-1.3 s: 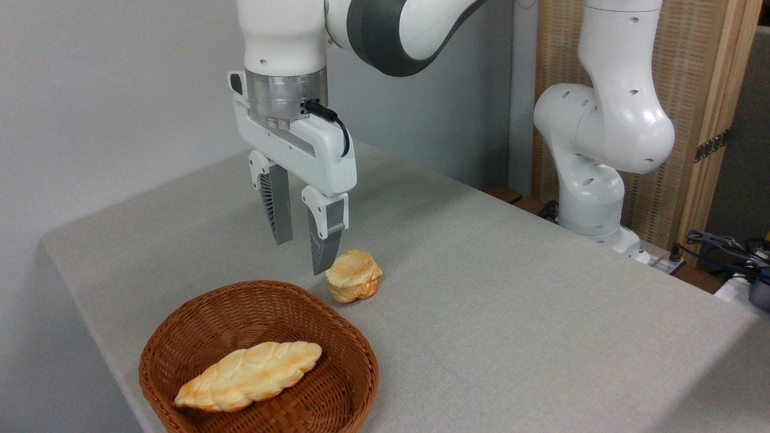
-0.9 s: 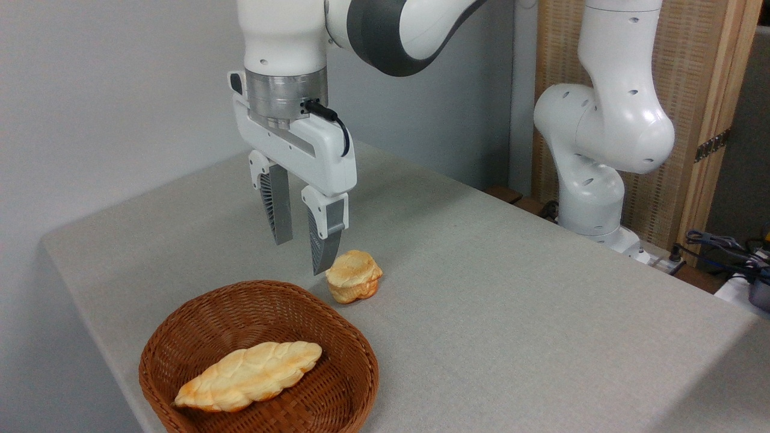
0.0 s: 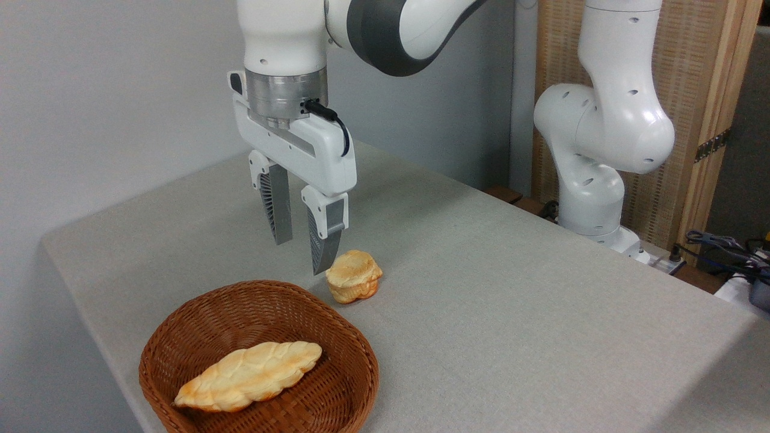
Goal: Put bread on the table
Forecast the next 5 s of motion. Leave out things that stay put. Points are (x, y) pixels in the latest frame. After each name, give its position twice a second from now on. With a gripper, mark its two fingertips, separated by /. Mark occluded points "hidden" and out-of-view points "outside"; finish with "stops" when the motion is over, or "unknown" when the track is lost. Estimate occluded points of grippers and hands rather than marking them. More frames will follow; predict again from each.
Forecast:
long braided bread loaf: (249, 375) (249, 375) (249, 375) (249, 375) (248, 375) (246, 373) (244, 370) (243, 367) (245, 353) (269, 316) (323, 270)
robot gripper: (284, 243)/(320, 273) (275, 246)/(311, 276) (255, 278)/(290, 313) (247, 327)/(278, 366) (249, 350)/(279, 390) (249, 354)/(276, 393) (247, 352)/(270, 385) (246, 350)/(264, 377) (251, 335)/(267, 359) (274, 297)/(291, 319) (323, 253)/(343, 274)

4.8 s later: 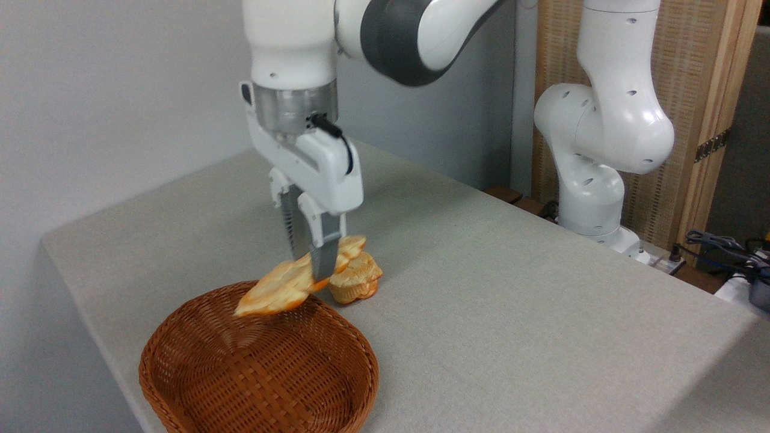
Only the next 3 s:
long braided bread loaf: (300, 279) (358, 258) (386, 257) (392, 272) (399, 286) (403, 295) (406, 297)
robot gripper: (300, 260)/(320, 281) (357, 243)/(378, 262) (379, 242)/(403, 262) (377, 250)/(407, 275) (375, 258)/(411, 288) (356, 252)/(393, 285) (326, 239)/(362, 273)

